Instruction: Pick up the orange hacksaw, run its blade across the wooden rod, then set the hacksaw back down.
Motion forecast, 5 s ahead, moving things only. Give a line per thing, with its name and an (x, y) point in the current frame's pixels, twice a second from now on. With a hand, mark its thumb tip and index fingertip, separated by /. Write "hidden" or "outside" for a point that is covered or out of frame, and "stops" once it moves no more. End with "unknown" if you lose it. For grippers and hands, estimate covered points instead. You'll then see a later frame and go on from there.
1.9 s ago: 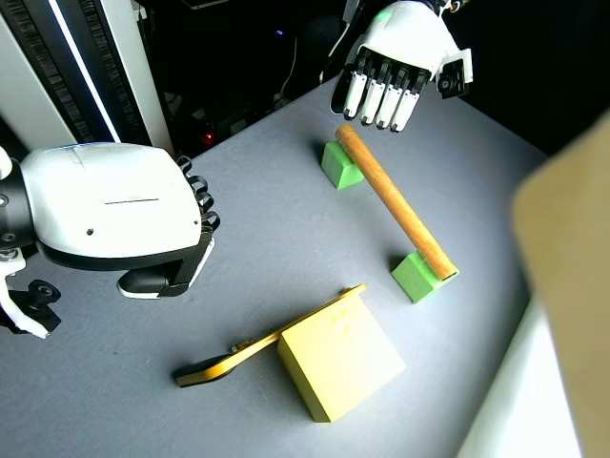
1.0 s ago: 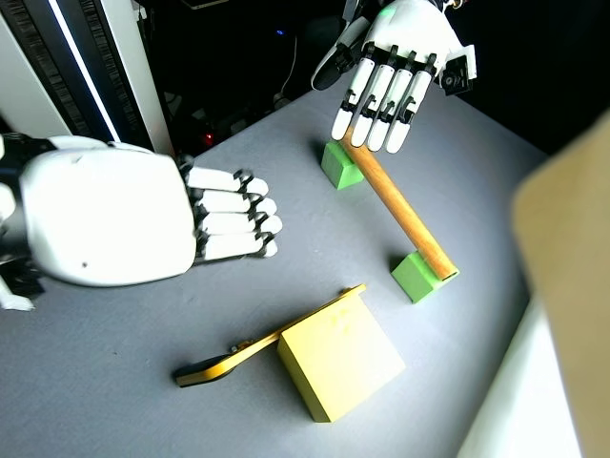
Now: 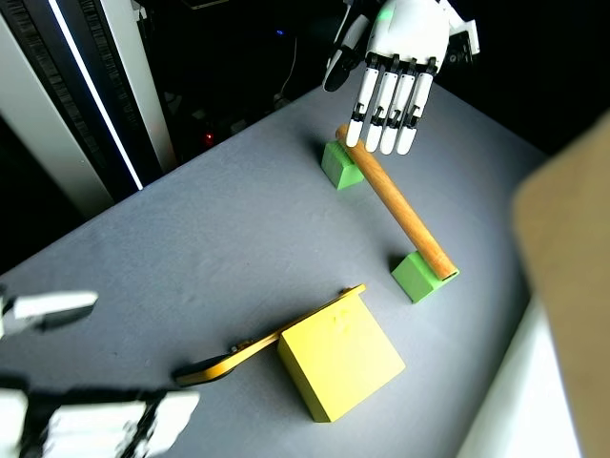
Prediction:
orange hacksaw: (265, 342) (265, 342) (265, 342) (265, 342) (265, 342) (265, 342) (265, 342) (261, 338) (255, 326) (258, 301) (295, 260)
left robot hand: (97, 299)/(199, 397) (119, 332)/(206, 411) (154, 328)/(234, 393) (185, 329)/(258, 390) (207, 338)/(277, 399) (222, 329)/(291, 388) (234, 328)/(300, 387) (239, 340)/(287, 365) (238, 332)/(269, 334) (242, 302)/(269, 301) (271, 260)/(304, 259)
right robot hand: (327, 90)/(351, 145) (310, 69)/(330, 128) (314, 75)/(338, 134) (312, 82)/(339, 141) stops

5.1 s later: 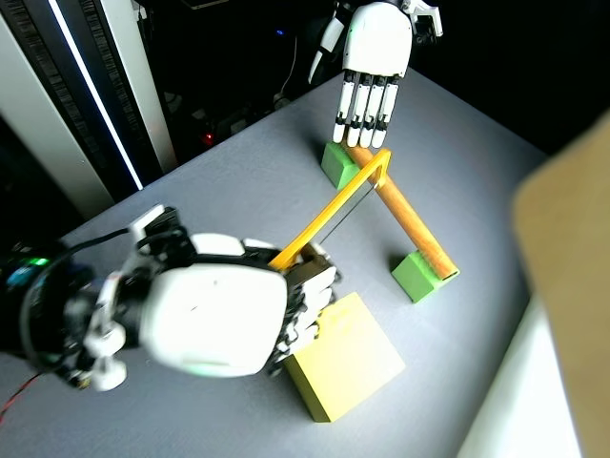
orange hacksaw: (303, 251) (351, 264) (363, 243) (376, 220) (387, 194) (392, 184) (368, 198) (340, 213) (317, 231) (295, 252) (266, 260)
left robot hand: (278, 251)/(313, 250) (327, 258)/(362, 260) (344, 235)/(375, 238) (361, 210)/(389, 214) (378, 183)/(402, 187) (384, 171)/(408, 175) (357, 187)/(381, 190) (325, 204)/(351, 208) (297, 223)/(323, 227) (276, 239)/(302, 243) (251, 246)/(277, 251)

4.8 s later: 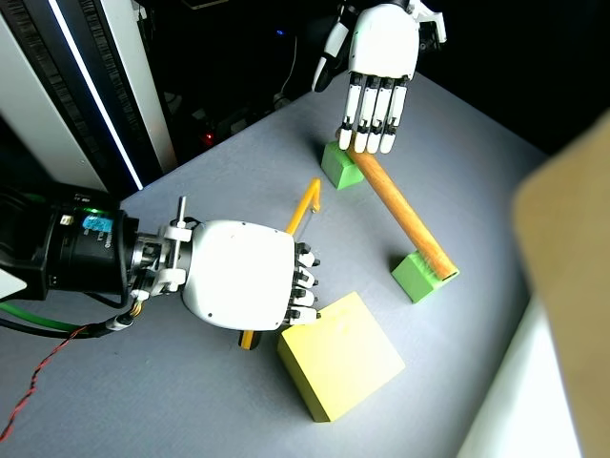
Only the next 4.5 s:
orange hacksaw: (280, 264) (244, 254) (241, 248) (244, 246) (257, 250) (271, 253) (281, 256) stops
left robot hand: (266, 246)/(291, 249) (230, 246)/(256, 255) (227, 241)/(255, 250) (227, 239)/(261, 250) (230, 232)/(279, 249) (232, 225)/(297, 248) (227, 216)/(299, 244) (189, 202)/(241, 231) (152, 188)/(183, 217) (122, 177)/(136, 206)
right robot hand: (315, 91)/(343, 148) (303, 85)/(329, 143) (302, 75)/(327, 131) (299, 75)/(322, 131) (299, 74)/(320, 129) (298, 73)/(319, 128) (298, 73)/(318, 125) (302, 77)/(322, 114) (306, 80)/(326, 102) (309, 83)/(329, 94)

